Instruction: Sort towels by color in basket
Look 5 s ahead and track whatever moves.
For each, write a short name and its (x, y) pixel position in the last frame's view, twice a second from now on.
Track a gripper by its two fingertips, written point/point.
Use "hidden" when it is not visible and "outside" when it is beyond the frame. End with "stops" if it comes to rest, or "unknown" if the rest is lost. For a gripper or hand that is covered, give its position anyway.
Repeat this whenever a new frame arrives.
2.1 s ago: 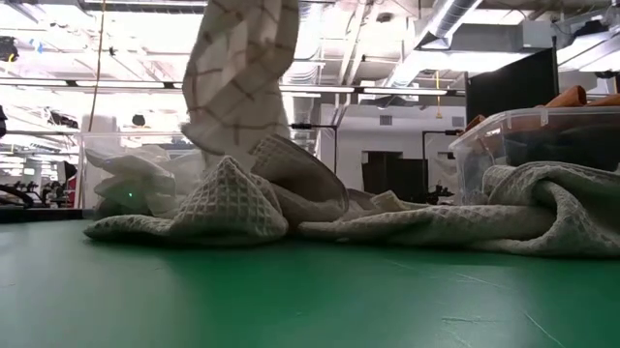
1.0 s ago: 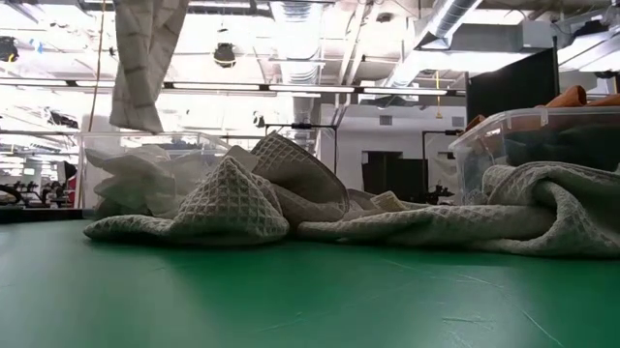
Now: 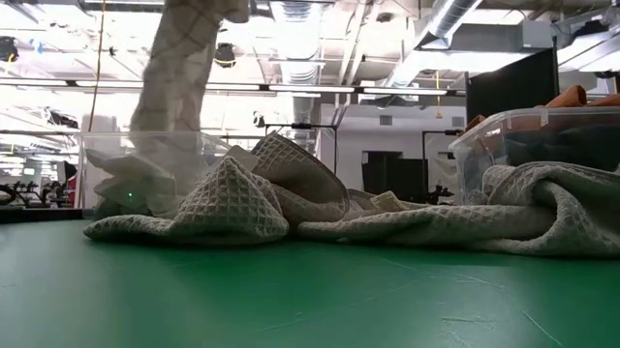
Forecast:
white checked towel: (175, 77) (167, 83) (169, 90) (189, 103) (178, 128) (171, 141) (161, 157) (157, 150) (158, 144) (156, 150) (155, 154)
robot's left gripper: outside (190, 48)/(191, 48) outside (246, 50)/(247, 49) (182, 128)/(183, 128) (158, 152)/(159, 152) (140, 193)/(141, 193) (139, 184)/(147, 189) (146, 122)/(166, 128) (140, 125)/(164, 120) (147, 193)/(169, 197)

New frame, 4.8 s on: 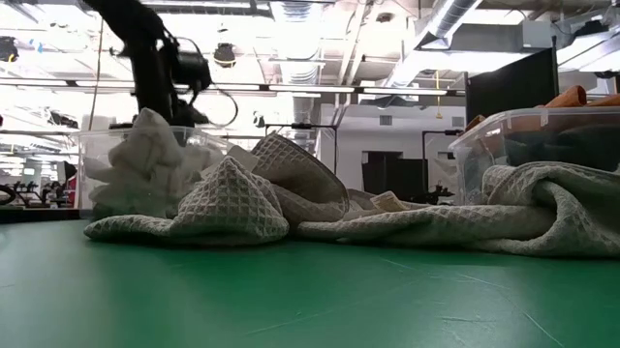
light grey waffle towel: (232, 197) (232, 197) (232, 197) (232, 197) (230, 199) (226, 164) (220, 104) (214, 45) (170, 79) (176, 126) (179, 151)
robot's left gripper: (152, 170)/(176, 168) (146, 193)/(166, 198) (153, 124)/(174, 124) (232, 53)/(236, 30) (266, 137)/(263, 129) (233, 227)/(228, 236) (246, 176)/(246, 176) outside (180, 27)/(181, 27) (186, 82)/(187, 82) (160, 154)/(161, 154)

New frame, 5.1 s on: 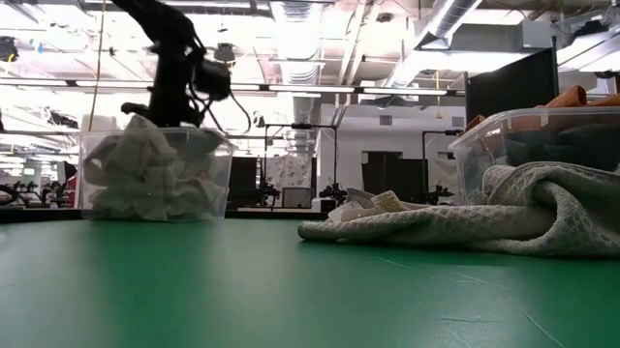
light grey waffle towel: (480, 215) (480, 215) (480, 215) (480, 215) (480, 215) (480, 215) (477, 215) (416, 212) (357, 154) (265, 85) (177, 86)
robot's left gripper: (152, 161)/(153, 162) (148, 185)/(152, 191) (154, 141)/(165, 150) (214, 73)/(229, 61) (333, 72)/(342, 48) (413, 169)/(428, 164) (450, 229)/(473, 233) (376, 262)/(376, 263) (359, 97)/(359, 96) (261, 10)/(261, 10) (187, 17)/(187, 17)

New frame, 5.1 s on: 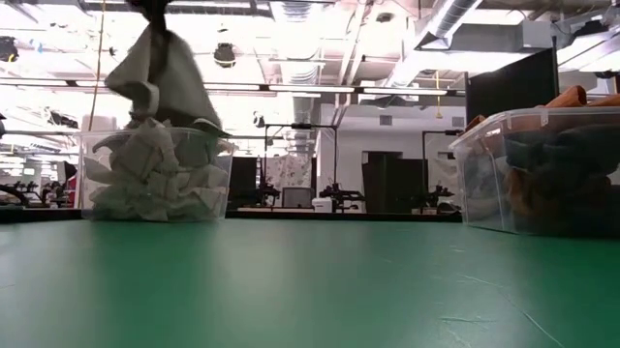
white checked towel: (152, 158) (152, 159) (150, 162) (149, 167) (150, 164) (150, 169) (149, 184) (148, 173) (149, 173) (149, 175) (149, 178)
light grey waffle towel: (184, 149) (184, 149) (186, 155) (188, 160) (188, 157) (188, 159) (189, 165) (188, 158) (189, 161) (190, 163) (191, 166)
light grey waffle towel: (164, 93) (139, 114) (139, 139) (138, 139) (137, 144) (138, 148) (141, 157) (137, 140) (138, 141) (140, 145) (143, 152)
robot's left gripper: (172, 32)/(172, 32) (149, 76)/(150, 77) (176, 161)/(177, 161) (160, 194)/(165, 193) (175, 136)/(193, 132) (134, 143)/(153, 140) (138, 205)/(156, 206) (148, 144)/(166, 140) (182, 151)/(197, 149) (179, 176)/(194, 176) (146, 132)/(161, 131)

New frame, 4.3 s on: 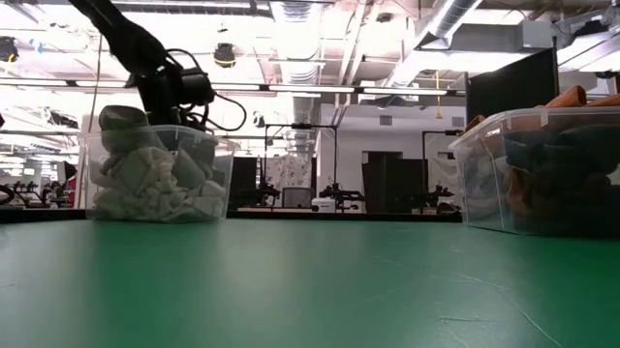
light grey waffle towel: (139, 142) (142, 149) (145, 156) (148, 162) (146, 152) (143, 144) stops
robot's left gripper: (165, 197)/(182, 198) (177, 135)/(192, 133) (131, 160)/(147, 161) (138, 199)/(151, 202) (147, 136)/(160, 136) (187, 96)/(198, 89) (227, 43)/(230, 25) (225, 33)/(224, 23) (196, 55)/(196, 54) (194, 72)/(194, 72) (176, 129)/(176, 129)
robot's right gripper: outside outside outside outside outside outside outside outside/(502, 18) (516, 20)/(516, 22) outside outside

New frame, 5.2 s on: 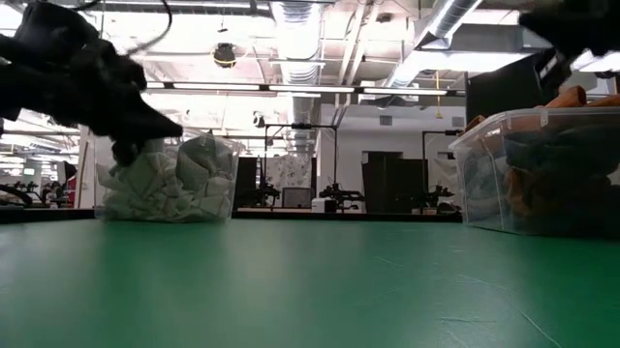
robot's left gripper: (179, 134)/(179, 133) (182, 103)/(182, 103) (168, 141)/(168, 140) (146, 161)/(146, 161) (152, 130)/(151, 129) stops
robot's right gripper: (522, 27)/(520, 30) (527, 101)/(526, 103) (531, 113)/(529, 115) (533, 113)/(531, 115) (518, 104)/(517, 106) (515, 90)/(513, 92) stops

